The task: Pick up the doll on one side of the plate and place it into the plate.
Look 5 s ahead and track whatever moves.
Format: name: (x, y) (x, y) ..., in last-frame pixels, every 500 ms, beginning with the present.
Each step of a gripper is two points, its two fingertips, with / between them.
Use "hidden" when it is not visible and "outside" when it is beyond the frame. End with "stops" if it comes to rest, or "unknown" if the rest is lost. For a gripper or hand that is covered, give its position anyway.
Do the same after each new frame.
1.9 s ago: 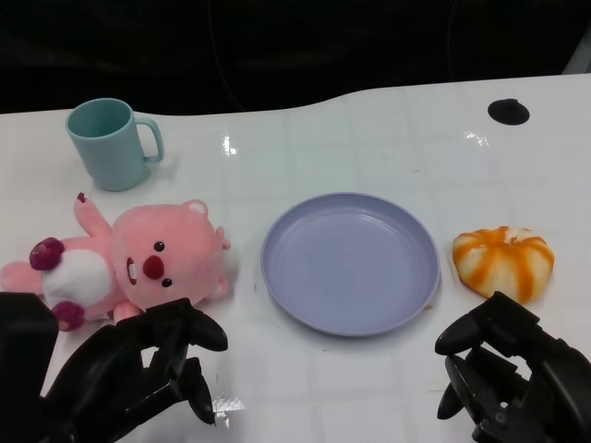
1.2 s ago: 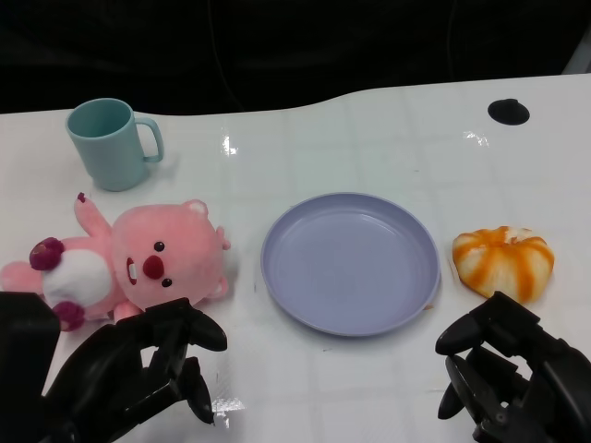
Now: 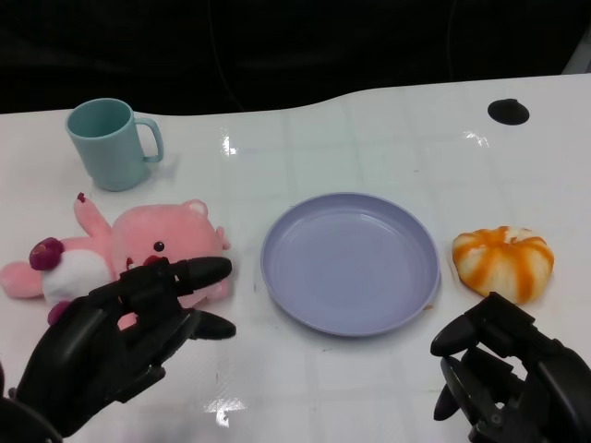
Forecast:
left gripper: (234, 331)/(230, 267) (193, 322)/(204, 224) (159, 314)/(164, 201) (117, 302)/(123, 187) (100, 294)/(108, 192) (105, 291)/(109, 204) (109, 287)/(110, 217) (109, 286)/(108, 223) (107, 286)/(106, 226) (110, 286)/(106, 226) (116, 282)/(109, 222)

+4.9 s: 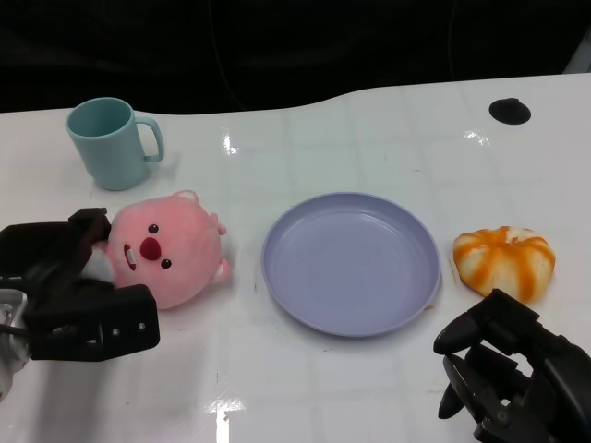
pink plush doll: (127, 260) (140, 235) (185, 221) (252, 215) (304, 216) (332, 228) (360, 240) (359, 245) (357, 249) stops
left gripper: (113, 286)/(107, 227) (127, 264)/(117, 201) (170, 251)/(162, 185) (233, 245)/(231, 176) (280, 241)/(284, 173) (305, 241)/(314, 181) (329, 242)/(344, 189) (325, 238)/(341, 168) (320, 233)/(338, 147) (291, 244)/(313, 167) (244, 273)/(272, 219)
right gripper: (440, 416)/(436, 350) (440, 417)/(435, 350) (439, 418)/(433, 350) (436, 419)/(430, 351) (434, 421)/(428, 353) stops

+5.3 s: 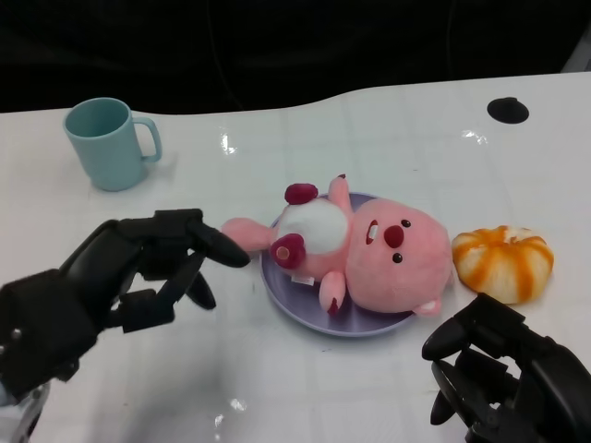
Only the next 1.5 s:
left gripper: (212, 307)/(248, 262) (204, 379)/(237, 313) (205, 398)/(231, 327) (214, 412)/(238, 341)
right gripper: (433, 423)/(424, 355) (436, 422)/(428, 354) (443, 419)/(440, 353) (450, 423)/(448, 358)

